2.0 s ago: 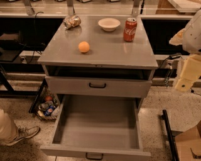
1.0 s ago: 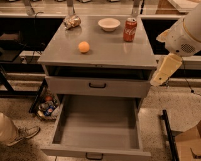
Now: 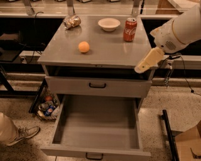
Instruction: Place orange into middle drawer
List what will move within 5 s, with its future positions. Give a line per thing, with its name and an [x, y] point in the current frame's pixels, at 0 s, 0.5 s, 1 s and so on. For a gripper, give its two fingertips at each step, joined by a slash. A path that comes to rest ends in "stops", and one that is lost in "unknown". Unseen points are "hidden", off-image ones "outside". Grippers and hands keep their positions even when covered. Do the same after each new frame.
robot gripper with yellow fingers: [137, 71]/[150, 33] [124, 61]/[141, 31] [117, 57]/[136, 31] [113, 55]/[132, 31] [109, 53]/[128, 31] [100, 53]/[118, 31] [90, 53]/[108, 31] [83, 53]/[100, 31] [80, 52]/[95, 33] [79, 51]/[91, 36] [81, 49]/[86, 42]

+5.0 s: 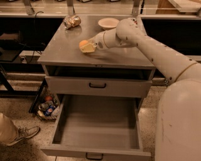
orange: [84, 46] [89, 42] [100, 43] [110, 50] [110, 64] [109, 77] [109, 82] [103, 95] [93, 112] [88, 116] [82, 119]
robot gripper with yellow fingers: [81, 49]/[86, 42] [85, 46]/[91, 38] [96, 48]/[102, 39] [105, 55]/[112, 46] [105, 69]/[111, 58] [105, 83]/[111, 71] [105, 88]/[110, 76] [99, 100]/[105, 89] [89, 117]/[95, 107] [84, 120]/[89, 111] [79, 124]/[84, 116]

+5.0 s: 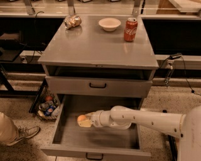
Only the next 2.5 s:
orange: [82, 119] [79, 123] [76, 125] [75, 126] [76, 126] [77, 127]
robot gripper with yellow fingers: [79, 124]/[84, 116] [76, 127]/[81, 120] [73, 129]/[78, 122] [72, 129]/[77, 122] [71, 131]/[81, 120] [71, 133]/[85, 118]

